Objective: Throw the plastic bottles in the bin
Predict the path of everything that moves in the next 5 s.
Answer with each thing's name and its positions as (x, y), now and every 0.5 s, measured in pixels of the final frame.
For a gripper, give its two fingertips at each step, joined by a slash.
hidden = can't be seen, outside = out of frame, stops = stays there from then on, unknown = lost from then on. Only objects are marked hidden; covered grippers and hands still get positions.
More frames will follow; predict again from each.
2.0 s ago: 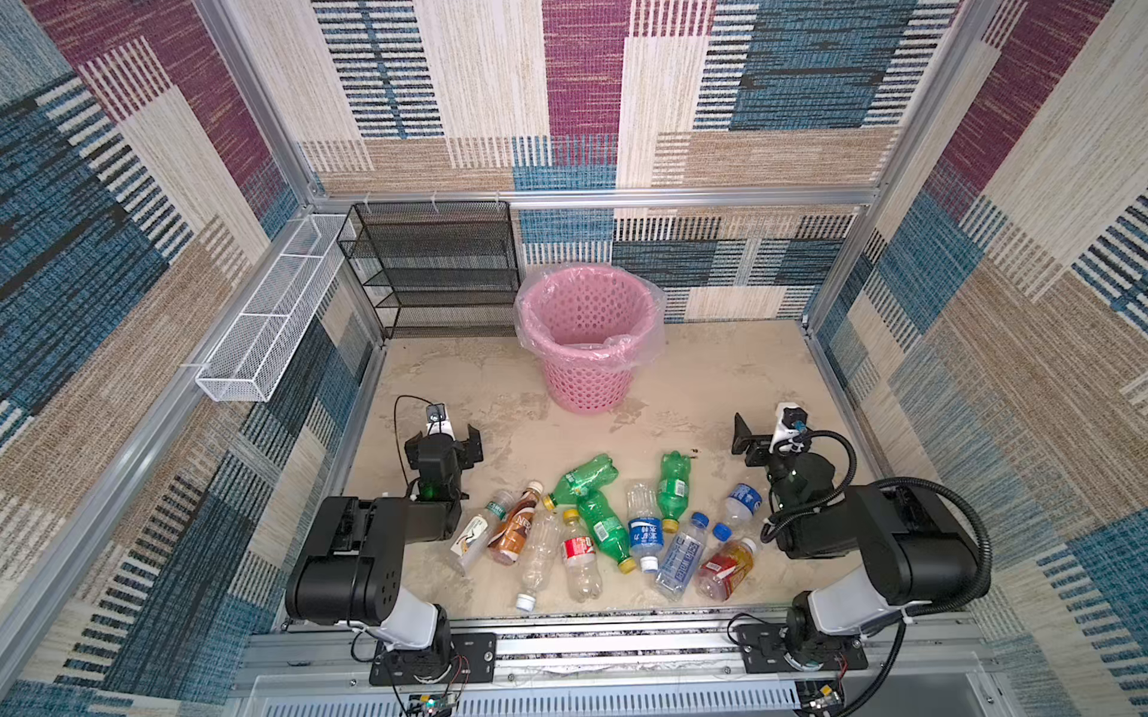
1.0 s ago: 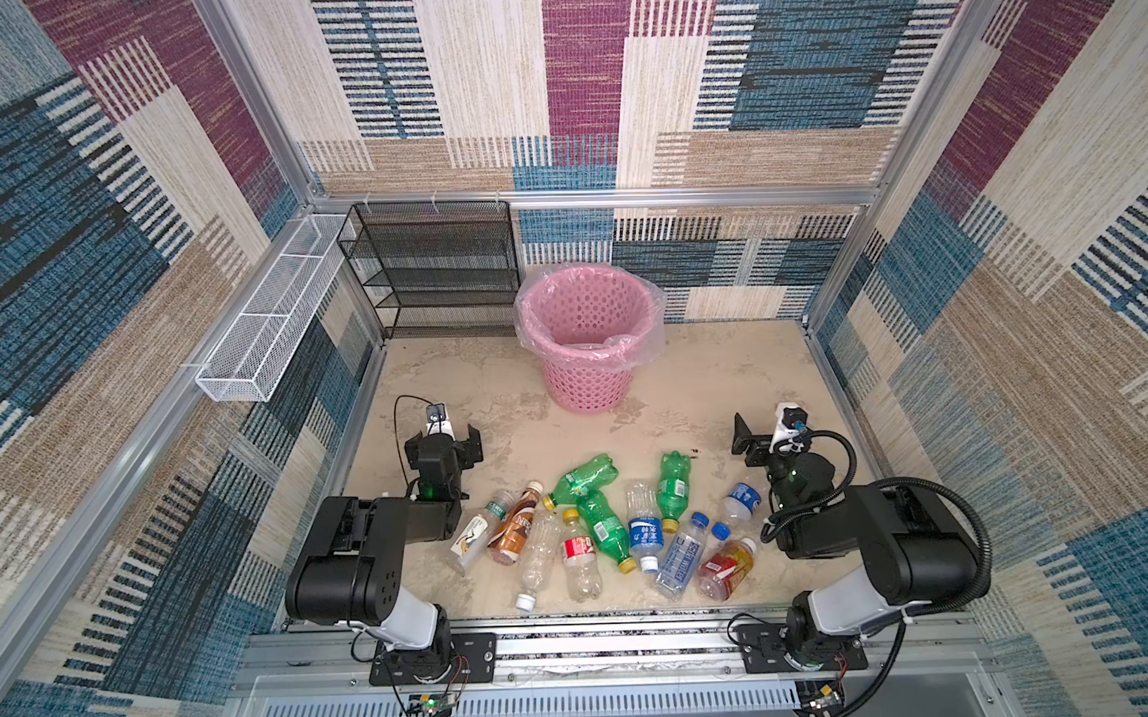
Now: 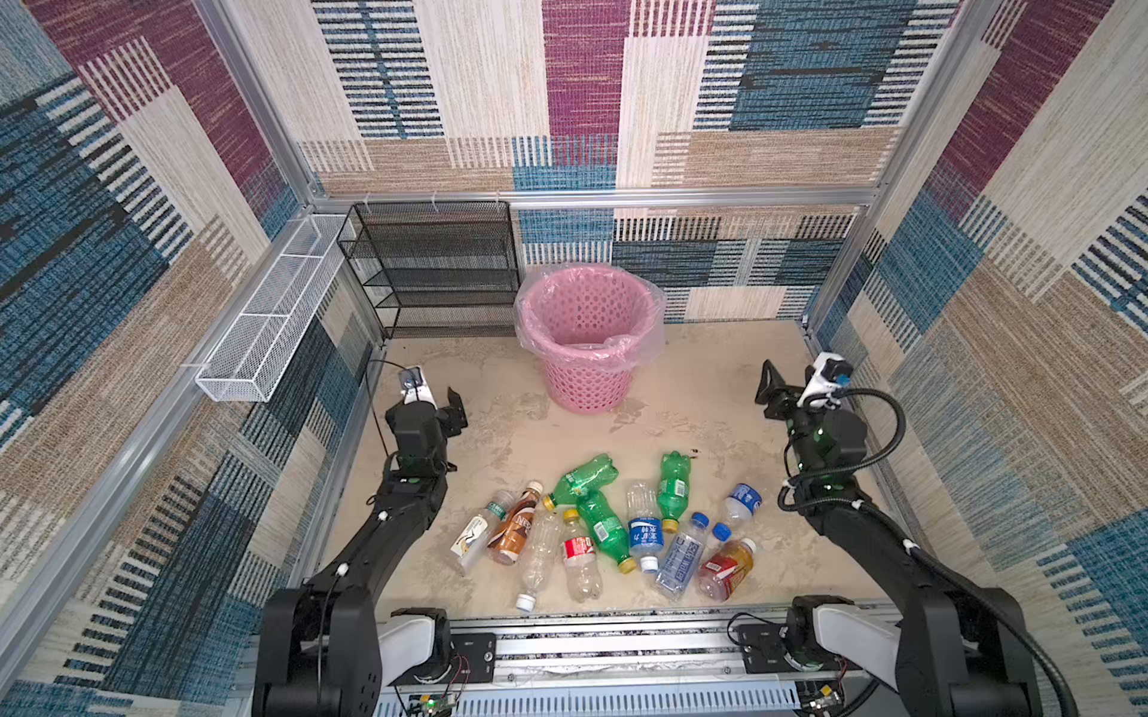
small clear bottle with blue label: (737, 509) (737, 509) (737, 509) (737, 500) (736, 490) (736, 479) (697, 339) (626, 319) hidden hidden hidden
left gripper: (398, 393)/(452, 387) (457, 412)/(479, 433) (482, 433)/(497, 460) (487, 437)/(501, 464) (488, 436)/(503, 463) (489, 436)/(504, 463) (490, 431)/(505, 458) (488, 432)/(504, 457) (491, 443)/(506, 470) (482, 460)/(498, 489) (467, 486)/(498, 504)
right gripper: (766, 360)/(822, 366) (744, 431)/(775, 416) (732, 480)/(759, 458) (730, 483)/(756, 461) (730, 475)/(755, 455) (730, 468)/(754, 449) (689, 335)/(715, 324) (682, 290)/(715, 279) (685, 393)/(714, 380) (681, 433)/(709, 418) (678, 439)/(707, 424)

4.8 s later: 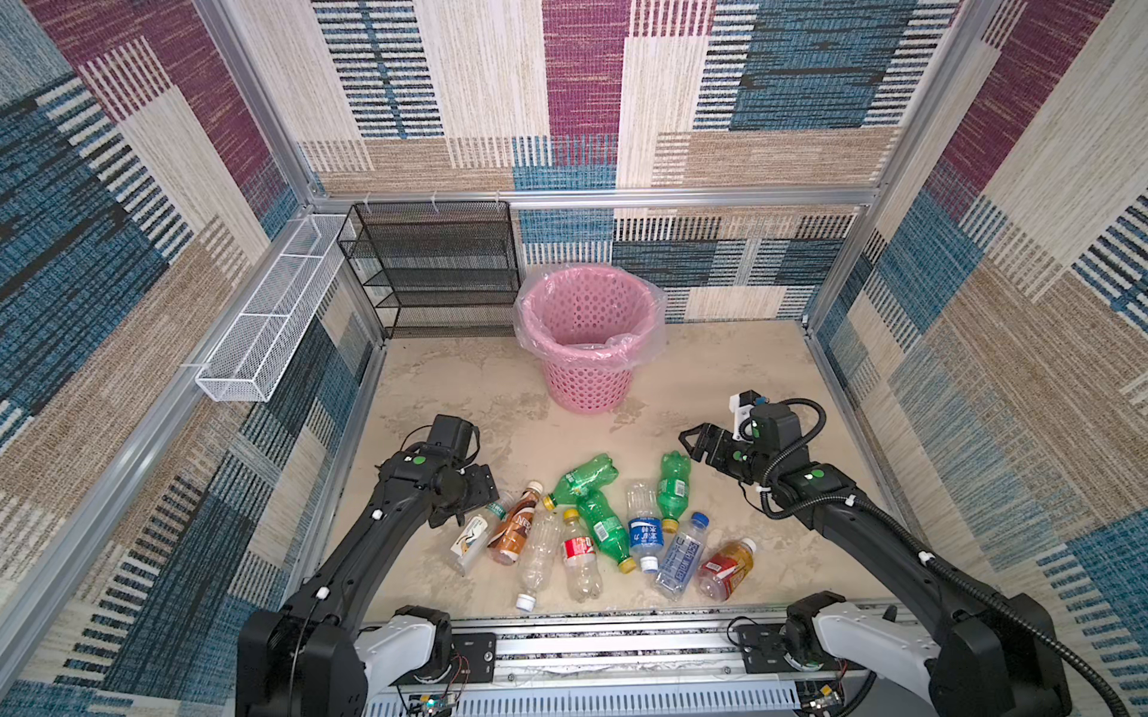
clear bottle with white label: (475, 534) (474, 538) (472, 542) (471, 550) (470, 555) (472, 555) (480, 513) (528, 356) hidden hidden hidden
left gripper: (470, 475)/(497, 498) (462, 502)/(499, 512) (454, 529)/(501, 525) (447, 544)/(500, 533) (446, 554)/(495, 541) (449, 560)/(492, 544) (455, 522)/(498, 505) (512, 347)/(541, 354) (512, 254)/(536, 283) (493, 305)/(519, 335) (503, 375)/(526, 400)
right gripper: (678, 439)/(707, 423) (678, 440)/(707, 425) (678, 441)/(707, 426) (677, 441)/(706, 427) (676, 441)/(705, 427) (676, 443)/(705, 427) (678, 443)/(706, 428) (680, 430)/(709, 416) (684, 429)/(713, 414) (680, 444)/(708, 428) (670, 462)/(698, 443)

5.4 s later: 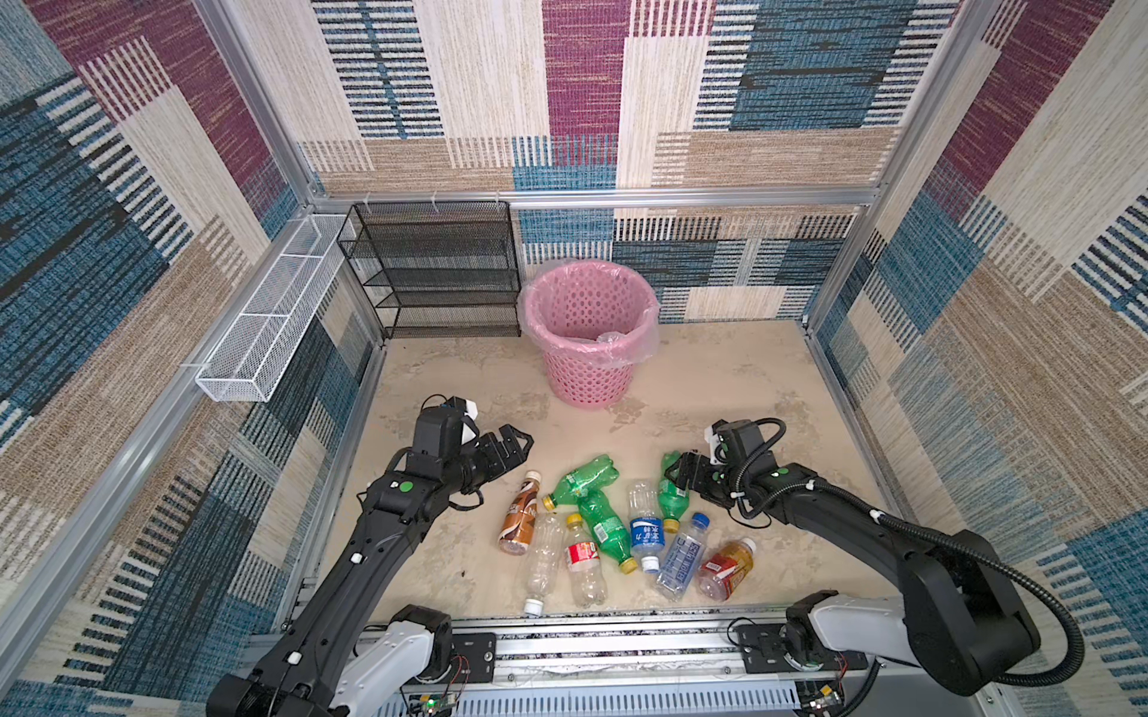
green bottle with yellow cap: (673, 488) (673, 487) (673, 486) (679, 466) (669, 372) (626, 269) (605, 339) hidden hidden hidden hidden
left gripper: (509, 427)/(531, 448) (509, 427)/(531, 448) (509, 428)/(532, 448) (510, 428)/(533, 448) (509, 423)/(532, 443) (506, 419)/(530, 440) (507, 442)/(528, 466) (511, 471)/(531, 500) (509, 484)/(532, 512) (506, 490)/(530, 514) (502, 498)/(528, 514)
right gripper: (664, 475)/(691, 454) (663, 477)/(690, 456) (662, 477)/(688, 458) (668, 458)/(694, 442) (664, 368)/(688, 358) (652, 285)/(676, 279) (671, 396)/(701, 384) (669, 431)/(698, 416) stops

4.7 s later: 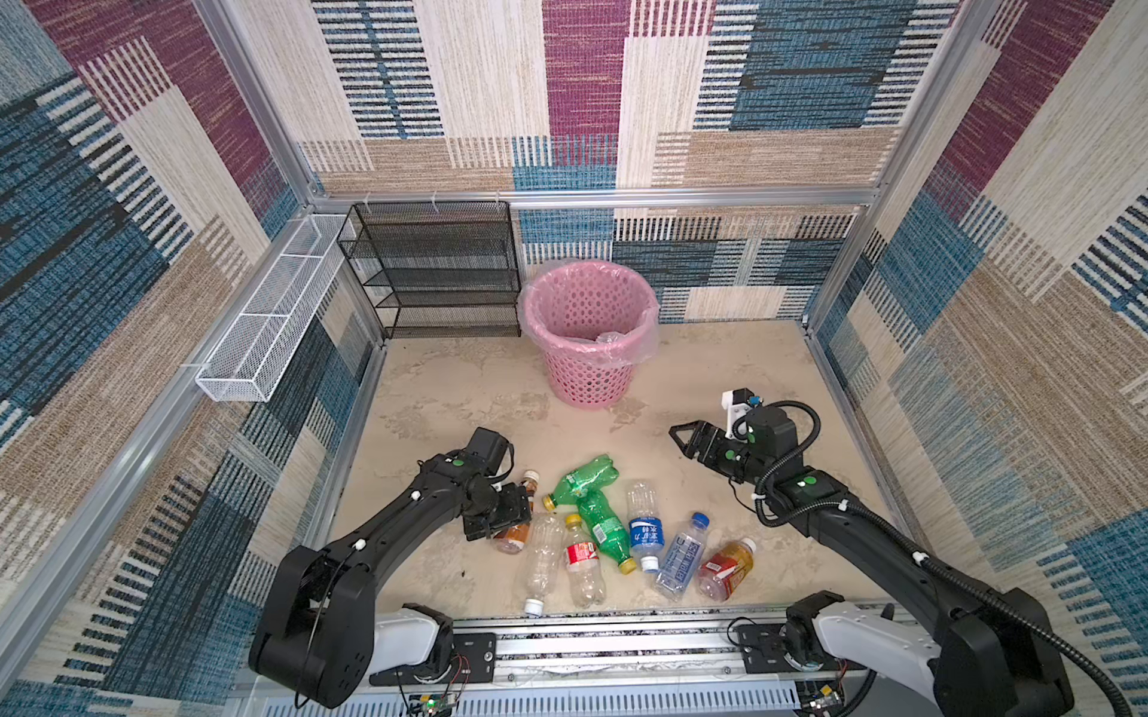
brown coffee bottle: (517, 514) (514, 514) (513, 502) (538, 358) (571, 299) (575, 329) stops
left gripper: (504, 493)/(529, 514) (500, 503)/(528, 513) (499, 493)/(527, 501) (526, 352)/(553, 367) (519, 270)/(547, 286) (509, 354)/(536, 372) (515, 422)/(539, 443) (515, 440)/(538, 461) (514, 445)/(535, 467) stops
right gripper: (669, 434)/(698, 421) (669, 434)/(698, 421) (668, 433)/(697, 420) (667, 419)/(697, 408) (672, 418)/(702, 407) (677, 437)/(707, 423) (690, 466)/(718, 445) (704, 500)/(730, 473) (712, 523)/(737, 492) (708, 554)/(736, 519) (709, 562)/(739, 530)

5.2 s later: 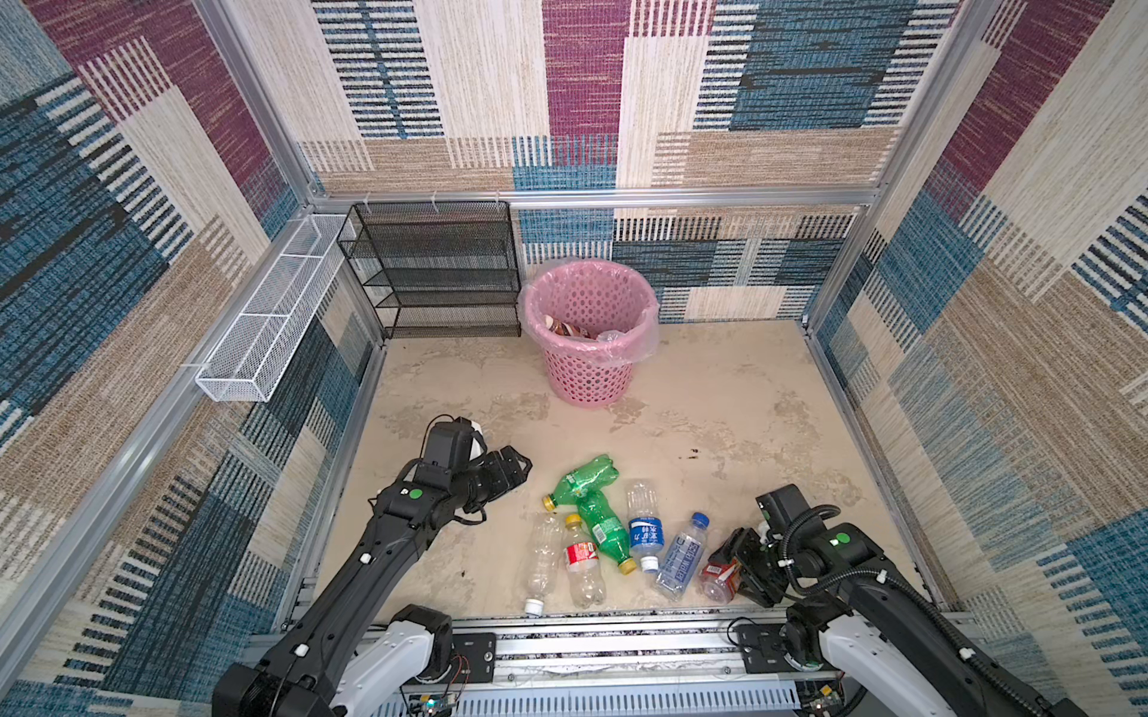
bottle with red and yellow label: (726, 570) (725, 528) (691, 434) (631, 313) (599, 324) (595, 335) stops
left gripper: (509, 446)/(531, 470) (509, 444)/(531, 466) (508, 437)/(530, 458) (506, 425)/(528, 447) (506, 433)/(527, 455) (512, 450)/(536, 473) (523, 481)/(544, 507) (532, 506)/(550, 534) (537, 519)/(557, 547) stops
right gripper: (710, 563)/(741, 532) (722, 525)/(745, 498) (702, 423)/(729, 402) (666, 286)/(700, 270) (666, 351)/(697, 336) (667, 418)/(696, 400) (666, 436)/(695, 418) stops

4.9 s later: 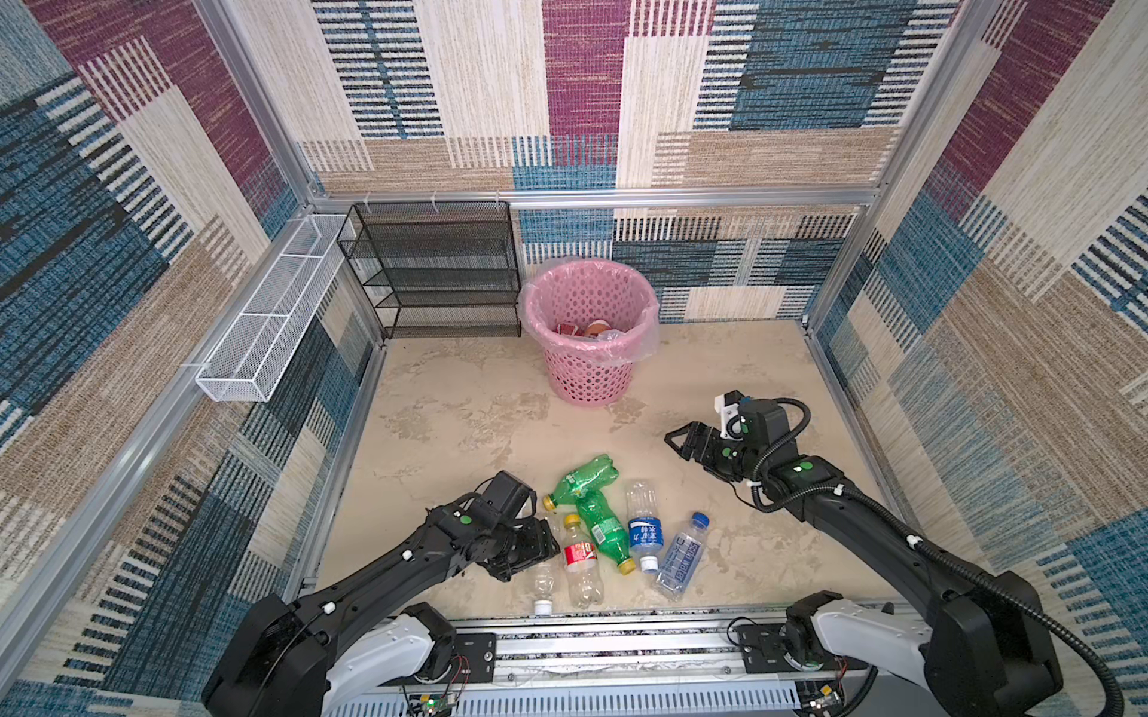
clear unlabelled bottle with white cap: (543, 561) (541, 554) (540, 537) (533, 527) (517, 544) (510, 551) (526, 506) (562, 401) (599, 324) stops
left gripper: (538, 523)/(558, 549) (531, 520)/(553, 541) (528, 505)/(550, 526) (519, 498)/(543, 515) (498, 530)/(535, 530) (492, 544)/(530, 538) (512, 487)/(543, 494) (549, 371)/(574, 390) (549, 192)/(583, 205) (522, 355)/(551, 369) (518, 430)/(545, 446)
right gripper: (664, 439)/(694, 421) (664, 440)/(694, 424) (664, 442)/(694, 425) (665, 443)/(694, 425) (665, 443)/(694, 426) (665, 443)/(694, 427) (665, 444)/(694, 427) (666, 441)/(696, 425) (676, 432)/(707, 418) (680, 454)/(709, 436) (692, 484)/(721, 466)

